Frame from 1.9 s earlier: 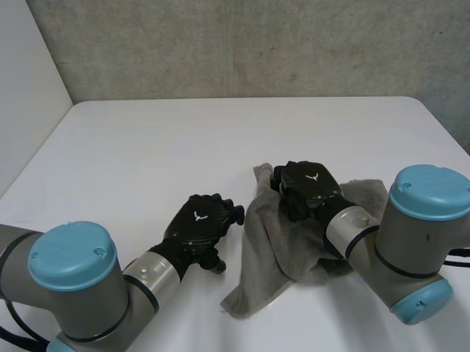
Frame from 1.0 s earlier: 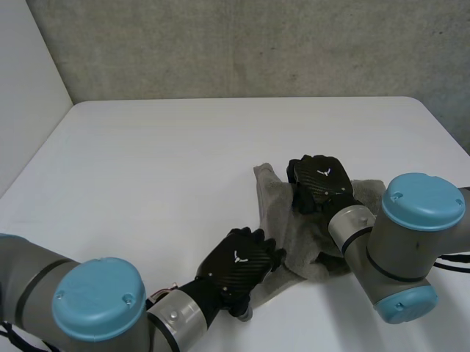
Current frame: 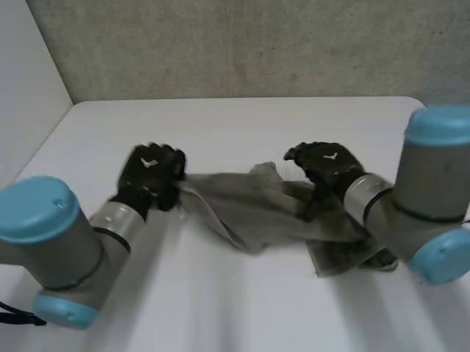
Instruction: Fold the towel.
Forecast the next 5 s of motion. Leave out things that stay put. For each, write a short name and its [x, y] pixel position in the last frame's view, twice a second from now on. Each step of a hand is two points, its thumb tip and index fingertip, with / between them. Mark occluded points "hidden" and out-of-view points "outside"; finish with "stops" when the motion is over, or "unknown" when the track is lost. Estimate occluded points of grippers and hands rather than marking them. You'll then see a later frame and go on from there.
grey towel: [297, 216] [283, 210] [283, 210] [283, 208] [289, 201] [290, 162] [231, 131] [223, 187] [221, 203] [225, 197] [244, 185]
left hand: [175, 198]/[181, 176] [154, 179]/[159, 161] [152, 179]/[155, 161] [155, 182]/[156, 166] [150, 178]/[152, 163] [147, 117]/[149, 100] [102, 97]/[105, 80] [109, 172]/[112, 161] [120, 193]/[123, 183] [118, 190]/[121, 180] [122, 179]/[125, 161]
right hand: [304, 218]/[286, 158] [372, 235]/[333, 208] [353, 318]/[303, 264] [337, 258]/[317, 235] [368, 189]/[357, 175] [368, 104]/[358, 86] [365, 101]/[353, 84] [371, 171]/[362, 157] [365, 222]/[340, 190] [375, 194]/[354, 169] [377, 153]/[363, 136]

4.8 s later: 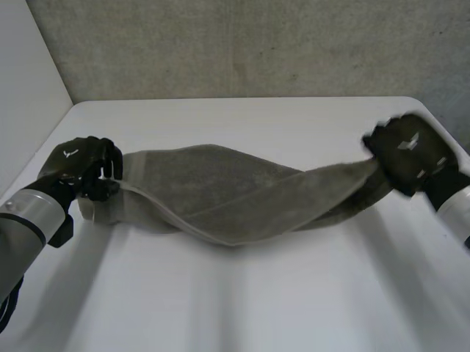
grey towel: [229, 193] [265, 172] [301, 152] [325, 139] [331, 139] [336, 139] [338, 142] [335, 148] [332, 154] [334, 209] [349, 211]
left hand: [115, 187]/[118, 177] [131, 166]/[135, 137] [146, 145]/[153, 97] [175, 142]/[182, 85] [224, 166]/[229, 114] [273, 190]/[276, 143] [290, 192]/[292, 153] [258, 159]/[261, 135] [227, 126]/[230, 117] [257, 189]/[269, 142] [286, 237]/[300, 205]
right hand: [383, 167]/[369, 150] [368, 131]/[355, 114] [353, 94]/[341, 78] [345, 65]/[334, 49] [348, 47]/[337, 31] [352, 29]/[340, 13] [356, 21]/[344, 5] [360, 28]/[348, 13] [365, 35]/[352, 21] [424, 175]/[406, 153] [444, 197]/[430, 178]

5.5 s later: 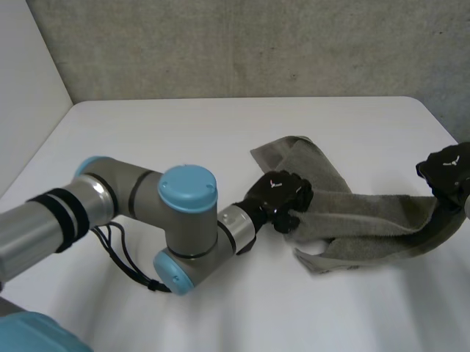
grey towel: [349, 213] [339, 194] [339, 208] [344, 210] [308, 162] [254, 217] [239, 236] [236, 239] [235, 240] [248, 209] [248, 166]
left hand: [297, 222]/[306, 207] [214, 84]/[217, 75] [261, 244]/[286, 186] [274, 227]/[289, 195] [239, 102]/[251, 76] [211, 166]/[221, 143] [173, 216]/[184, 182] [130, 250]/[143, 200] [126, 257]/[134, 224] [118, 184]/[125, 158] [113, 116]/[120, 92]
right hand: [439, 196]/[424, 177] [399, 128]/[386, 112] [402, 166]/[389, 152] [414, 181]/[401, 166] [418, 139]/[406, 126] [379, 165]/[369, 153] [372, 183]/[362, 171] [375, 193]/[365, 181] [376, 195]/[366, 183] [402, 139]/[391, 126] [397, 95]/[384, 80]

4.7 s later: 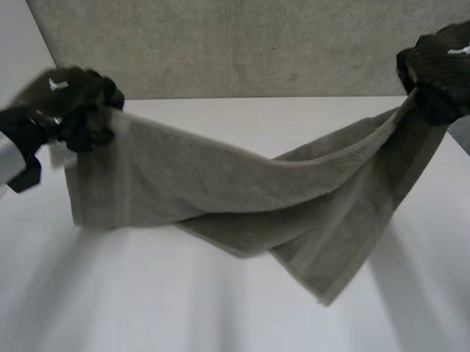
grey towel: [257, 188] [242, 151] [226, 114] [221, 126] [223, 130] [228, 110] [229, 113] [225, 136] [233, 188] [245, 215] [248, 216]
left hand: [110, 136]/[119, 109] [115, 102]/[120, 80] [119, 69]/[122, 52] [111, 101]/[114, 89] [64, 91]/[65, 76] [61, 34]/[62, 19] [72, 37]/[73, 25] [50, 98]/[49, 85] [70, 141]/[70, 130] [104, 169]/[106, 159] [117, 190]/[122, 160]
right hand: [420, 101]/[408, 88] [381, 90]/[367, 75] [342, 79]/[327, 62] [331, 105]/[317, 89] [380, 96]/[365, 81] [393, 33]/[378, 24] [363, 57]/[349, 47] [395, 102]/[379, 87] [411, 157]/[396, 146] [385, 178]/[373, 170] [381, 204]/[360, 178]

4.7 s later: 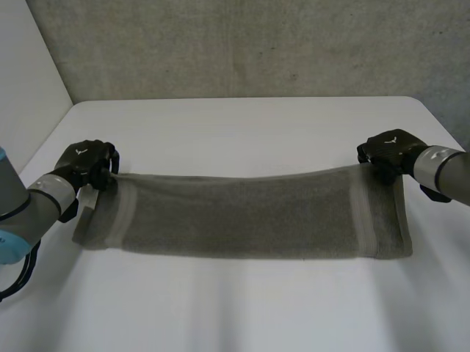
grey towel: [250, 215] [248, 217] [248, 218] [265, 219] [296, 229] [269, 229] [249, 230] [239, 231] [228, 232] [223, 233] [221, 235]
left hand: [112, 182]/[115, 172] [120, 196]/[127, 152] [127, 208]/[137, 136] [129, 208]/[138, 136] [130, 208]/[139, 136] [131, 211]/[141, 139] [138, 207]/[148, 133] [154, 191]/[163, 113] [170, 176]/[178, 93] [183, 199]/[189, 122] [195, 248]/[198, 184]
right hand: [373, 171]/[362, 161] [386, 226]/[358, 189] [399, 264]/[363, 213] [413, 224]/[400, 203] [415, 174]/[400, 147] [350, 216]/[319, 174] [306, 238]/[265, 185] [291, 233]/[251, 174] [277, 227]/[237, 162] [265, 236]/[229, 172] [256, 253]/[224, 195]

